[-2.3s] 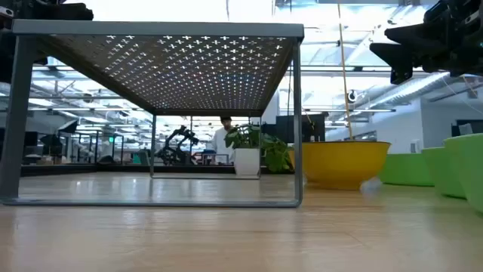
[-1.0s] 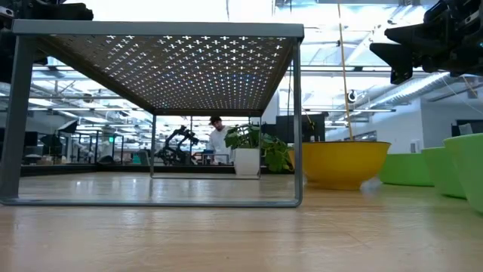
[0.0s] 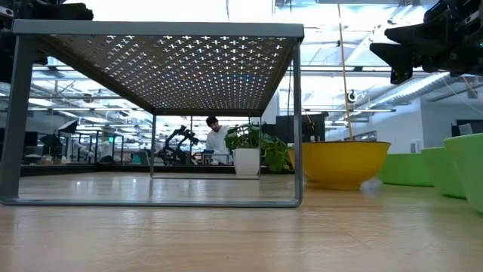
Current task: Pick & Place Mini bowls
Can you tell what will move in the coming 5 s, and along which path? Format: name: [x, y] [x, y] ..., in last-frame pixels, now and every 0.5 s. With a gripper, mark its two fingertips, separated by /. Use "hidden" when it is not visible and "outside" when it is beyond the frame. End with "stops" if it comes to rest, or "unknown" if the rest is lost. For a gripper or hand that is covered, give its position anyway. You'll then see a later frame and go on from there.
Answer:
robot's right gripper: [384, 47]/[372, 59] [384, 47]/[372, 59] [384, 47]/[372, 59] [384, 47]/[372, 59] [384, 42]/[372, 57] [379, 39]/[369, 55] [370, 45]/[365, 64] [383, 76]/[391, 84] [430, 126]/[438, 124] [441, 156]/[451, 153] [441, 156]/[449, 154]

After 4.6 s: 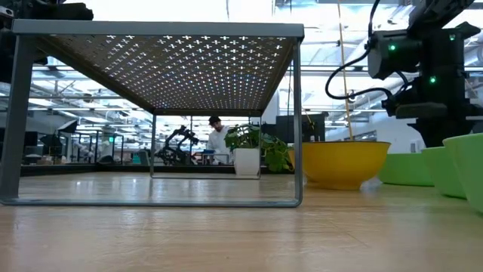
small green bowl: [413, 169] [414, 169] [410, 159] [367, 106] [324, 53] [297, 35] [285, 32] [273, 18] [273, 13] [273, 13] [263, 12]
robot's left gripper: [95, 8]/[88, 4] [95, 8]/[88, 4] [95, 8]/[88, 4] [95, 8]/[88, 4] [96, 8]/[89, 5] [99, 7]/[93, 4] [110, 14]/[105, 12] [192, 1]/outside [252, 3]/[264, 7] outside/[263, 3] [244, 8]/[245, 8]
robot's right gripper: [441, 157]/[451, 154] [442, 156]/[448, 154] [444, 155]/[444, 155] [409, 135]/[409, 135] [336, 50]/[336, 51] [313, 29]/[313, 29] [303, 26]/[303, 26] [290, 7]/[290, 7] [296, 1]/[296, 1] [296, 1]/[296, 1] [289, 1]/[289, 1]

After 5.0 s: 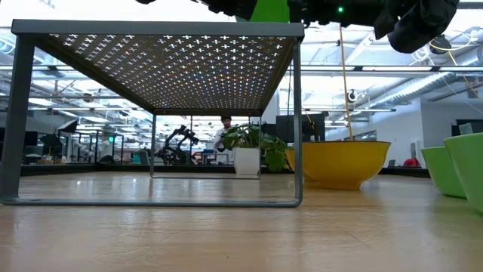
small green bowl: [263, 12] [220, 1] hidden [134, 21] [125, 18] [123, 18] [129, 21] stops
robot's left gripper: [244, 8]/[245, 8] outside outside [149, 18]/[149, 18] [140, 61]/[140, 61] [143, 62]/[141, 56] [160, 1]/outside outside outside outside [163, 4]/outside
robot's right gripper: [289, 1]/[289, 1] [286, 7]/[298, 4] [293, 11]/[306, 9] [292, 12]/[306, 10] [292, 14]/[305, 12] [292, 14]/[305, 12] [292, 14]/[305, 11] [306, 14]/[319, 7] outside outside [435, 47]/[439, 56]

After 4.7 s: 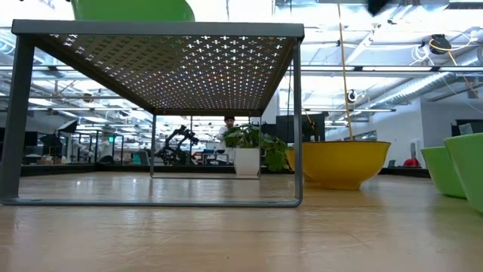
small green bowl: [472, 172] [472, 172] [472, 172] [472, 172] [472, 172] [472, 172] [472, 172] [473, 172] [478, 172] [466, 149] [399, 84]
robot's left gripper: outside [167, 6]/outside stops
robot's right gripper: [373, 10]/[376, 22] [458, 80]/[460, 86] outside outside outside outside outside outside outside outside [418, 89]/[418, 89]

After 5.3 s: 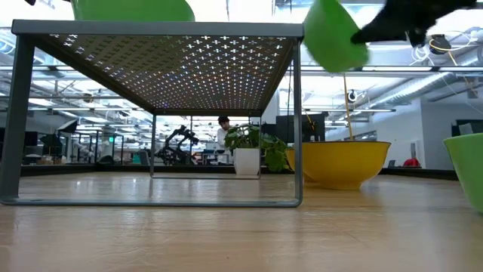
small green bowl: [335, 35] [302, 45] [291, 17] [288, 4] [284, 1] [273, 1] [253, 0] hidden [145, 0] hidden hidden
robot's left gripper: [169, 11]/outside outside outside outside outside outside outside outside outside [160, 3]/[160, 3] outside
robot's right gripper: [350, 37]/[350, 37] [320, 49]/[320, 49] [311, 10]/[311, 10] [310, 0]/[310, 0] outside [302, 18]/[306, 17] [313, 35]/[328, 33] [320, 15]/[333, 16] stops

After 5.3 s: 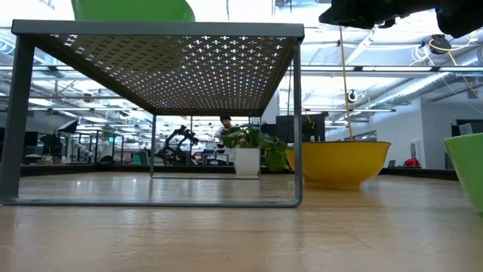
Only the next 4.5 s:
robot's left gripper: outside outside outside outside [146, 17]/[146, 17] [139, 11]/[139, 11] [144, 17]/[144, 17] [142, 15]/[142, 15] [138, 23]/[138, 23] [141, 29]/[141, 29]

